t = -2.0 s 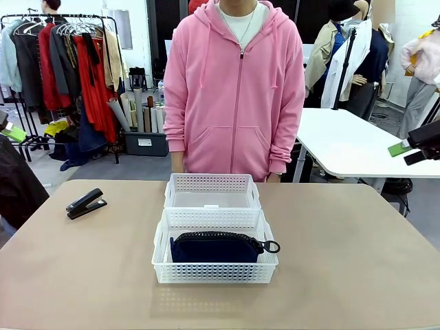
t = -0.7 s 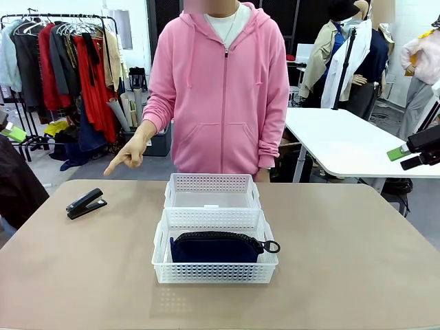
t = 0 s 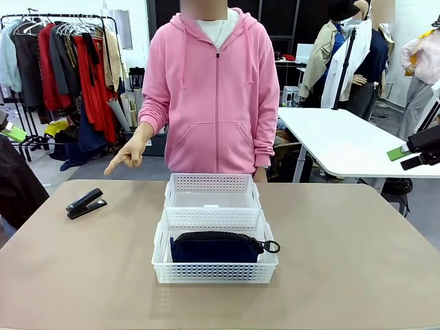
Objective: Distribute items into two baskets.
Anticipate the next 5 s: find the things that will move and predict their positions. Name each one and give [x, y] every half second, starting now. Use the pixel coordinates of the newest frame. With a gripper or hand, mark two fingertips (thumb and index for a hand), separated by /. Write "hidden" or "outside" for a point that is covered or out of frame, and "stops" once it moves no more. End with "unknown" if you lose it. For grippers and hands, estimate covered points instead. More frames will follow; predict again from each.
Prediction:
hand on the left: [130, 163]/[105, 174] [130, 164]/[105, 175] [132, 164]/[106, 174] [135, 161]/[110, 171] [140, 161]/[115, 170] [141, 161]/[116, 169] [142, 160]/[117, 169] [143, 160]/[118, 168] [145, 159]/[120, 167] [146, 158]/[121, 166] [145, 156]/[121, 164]
hand on the right: [254, 186]/[257, 195] [256, 186]/[259, 195] [257, 187]/[261, 197] [265, 188]/[268, 198] [263, 188]/[267, 198] [265, 188]/[268, 198] [266, 188]/[270, 198] stops
robot's left gripper: [23, 139]/outside [35, 141]/[13, 148] [55, 151]/[34, 155] [71, 155]/[53, 156] [70, 170]/[56, 165] [75, 180]/[67, 172] [78, 182]/[71, 172] [82, 193]/[75, 182] [83, 203]/[77, 192] [86, 209]/[80, 197] [90, 210]/[84, 199]

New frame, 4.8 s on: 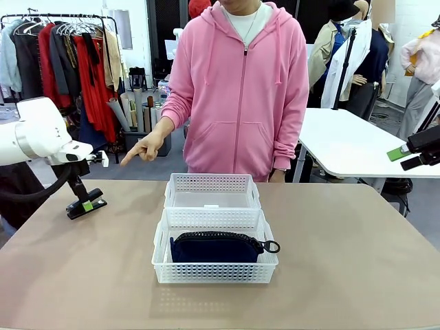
black stapler: [87, 204] [87, 204] [86, 204] [86, 204] [88, 199] [81, 182] [76, 168] [77, 162] [78, 155] stops
hand on the left: [146, 157]/[122, 164] [145, 155]/[120, 163] [165, 161]/[158, 169] [178, 171]/[174, 180] [181, 176]/[176, 186] [180, 178]/[176, 188] [183, 178]/[179, 188] [187, 178]/[183, 187] [191, 177]/[187, 186] [197, 170]/[192, 182] [203, 161]/[197, 177]
hand on the right: [269, 188]/[273, 197] [269, 188]/[272, 197] [267, 188]/[271, 197] [265, 188]/[269, 197] [264, 188]/[268, 197] [264, 188]/[268, 197] [265, 188]/[269, 197] [267, 188]/[270, 197] [268, 188]/[271, 197] [264, 187]/[268, 196] [259, 185]/[263, 195]
robot's left gripper: [89, 210]/[83, 198] [90, 211]/[85, 202] [89, 210]/[87, 206] [89, 210]/[87, 206] [91, 209]/[89, 205] [84, 185]/[82, 179] [76, 176]/[77, 170] [81, 162]/[83, 157] stops

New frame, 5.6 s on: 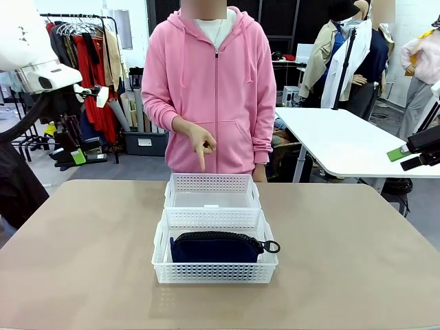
black stapler: [78, 153] [83, 154] [102, 157] [131, 160] [159, 163] [174, 168] [190, 173] [196, 181] [200, 189] [204, 196] [204, 198]
hand on the left: [210, 151]/[203, 171] [211, 151]/[205, 171] [213, 151]/[208, 170] [217, 150]/[211, 169] [221, 150]/[215, 168] [220, 149]/[214, 167] [219, 147]/[212, 165] [207, 157]/[201, 172] [193, 169]/[188, 181] [183, 178]/[178, 188] [185, 178]/[181, 188]
hand on the right: [254, 184]/[258, 193] [254, 184]/[258, 194] [257, 185]/[260, 195] [261, 186]/[265, 196] [266, 188]/[269, 197] [264, 187]/[268, 196] stops
robot's left gripper: [82, 162]/[84, 157] [83, 163]/[85, 157] [110, 164]/[112, 159] [139, 165]/[141, 161] [161, 171]/[163, 166] [176, 178]/[178, 173] [192, 180]/[193, 175] [201, 190]/[201, 184] [204, 197]/[205, 191] [205, 204]/[206, 198] [206, 207]/[207, 198]

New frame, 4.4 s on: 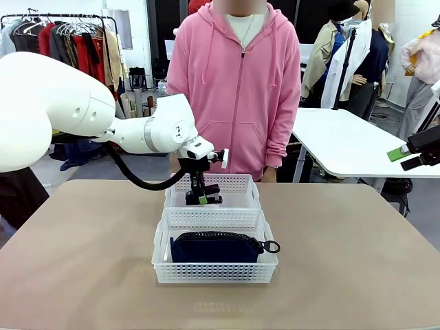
robot's left gripper: [205, 203]/[205, 197] [206, 207]/[207, 200] [206, 203]/[208, 188] [207, 186]/[209, 170] [208, 187]/[209, 172] [208, 187]/[209, 171] [202, 176]/[201, 161] [155, 128]/[146, 116] [103, 129]/[90, 124] [79, 125]/[69, 126] [57, 145]/[46, 148]

